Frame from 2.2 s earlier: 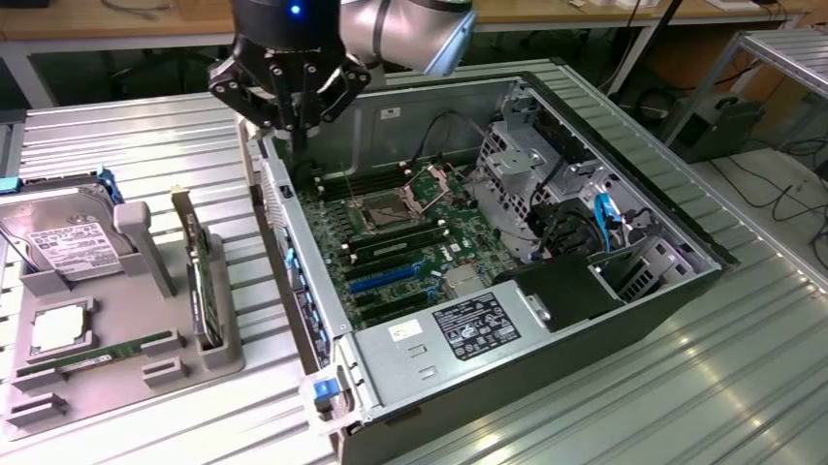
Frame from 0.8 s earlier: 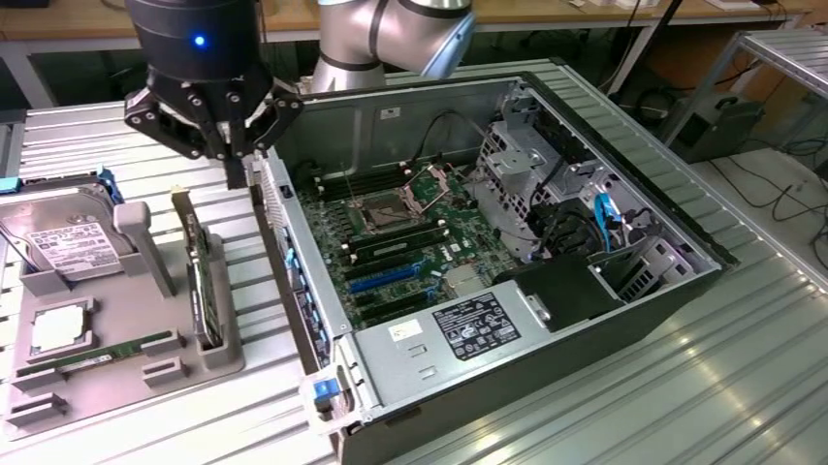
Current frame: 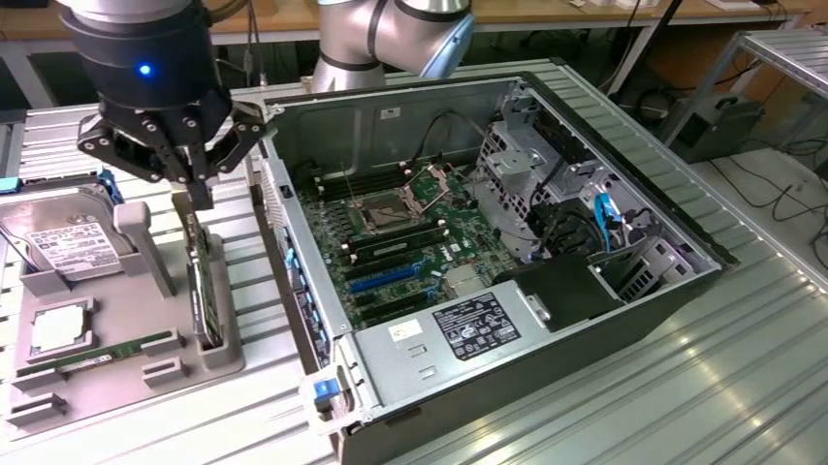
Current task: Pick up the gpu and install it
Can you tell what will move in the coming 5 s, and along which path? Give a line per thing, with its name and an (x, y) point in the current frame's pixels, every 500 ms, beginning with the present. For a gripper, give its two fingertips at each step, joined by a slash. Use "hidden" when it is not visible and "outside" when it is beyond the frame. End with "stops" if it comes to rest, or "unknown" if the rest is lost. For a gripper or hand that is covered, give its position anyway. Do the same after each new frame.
gripper: (202, 206)/(202, 207) (180, 220)/(179, 220) (174, 224)/(173, 224) (174, 224)/(173, 224) (174, 224)/(173, 224) (188, 221)/(159, 226) (191, 225)/(159, 231) (194, 233)/(163, 238) (199, 248)/(169, 253) (208, 266)/(179, 271) (210, 271)/(182, 276)

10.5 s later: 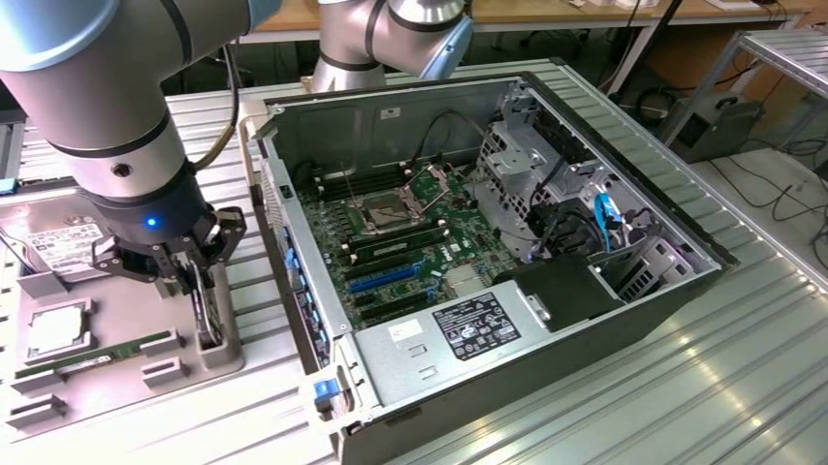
graphics card: (201, 279) (201, 279) (198, 273) (193, 262) (189, 250) (185, 238) (181, 226) (197, 205) (216, 186) (246, 176) (281, 171)
gripper: (207, 284)/(191, 289) (207, 284)/(191, 289) (205, 275)/(189, 280) (201, 261)/(184, 266) (197, 246)/(178, 251) (194, 232)/(174, 237) (191, 215)/(170, 220) (197, 199)/(175, 203) (223, 175)/(201, 180) (252, 158)/(230, 162) (283, 153)/(261, 157)

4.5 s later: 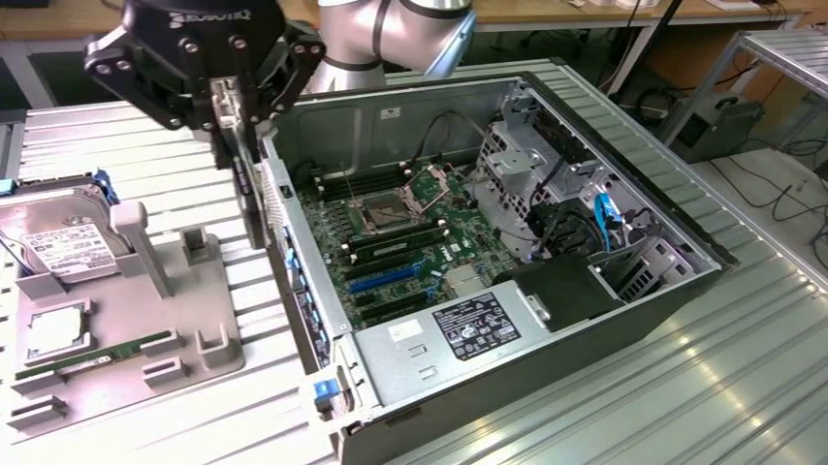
graphics card: (246, 176) (281, 171) (314, 169) (337, 168) (361, 167) (384, 167) (407, 168) (430, 169) (449, 169) stops
gripper: (252, 158)/(230, 162) (283, 153)/(261, 157) (316, 148)/(296, 152) (343, 146)/(324, 149) (365, 148)/(347, 151) (389, 152)/(372, 155) (418, 157)/(403, 160) (443, 160)/(428, 163) (458, 162)/(444, 165) stops

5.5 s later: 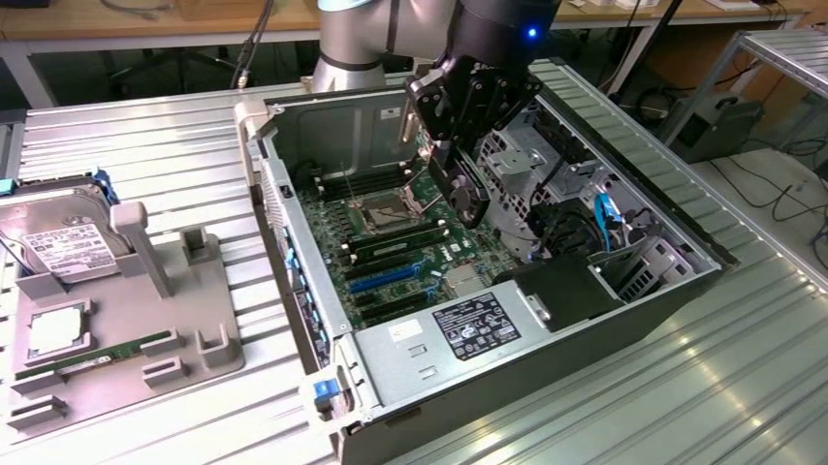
graphics card: (450, 169) (449, 170) (448, 172) (445, 174) (441, 176) (439, 179) (438, 183) (436, 186) (435, 189) stops
gripper: (458, 162)/(444, 164) (457, 163)/(444, 166) (455, 167)/(443, 172) (452, 172)/(442, 178) (451, 175)/(442, 182) (449, 178)/(441, 186) (448, 181)/(442, 190) (447, 183)/(442, 193) stops

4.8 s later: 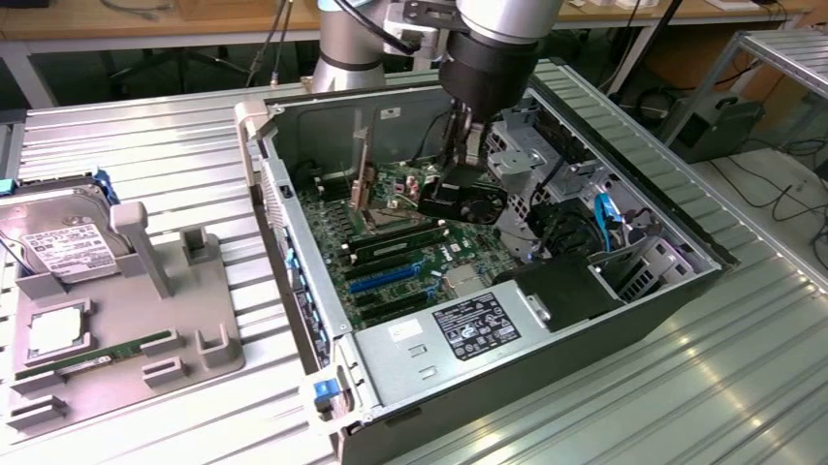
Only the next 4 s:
graphics card: (433, 194) (432, 197) (432, 199) (431, 202) (430, 207) (423, 213) (409, 219) (397, 225) (393, 233)
gripper: (444, 188)/(444, 198) (443, 190)/(444, 200) (442, 190)/(445, 201) (442, 192)/(446, 203) (440, 196)/(446, 207) (433, 203)/(439, 214) (413, 212)/(419, 223) (401, 220)/(407, 231) (400, 225)/(406, 236)

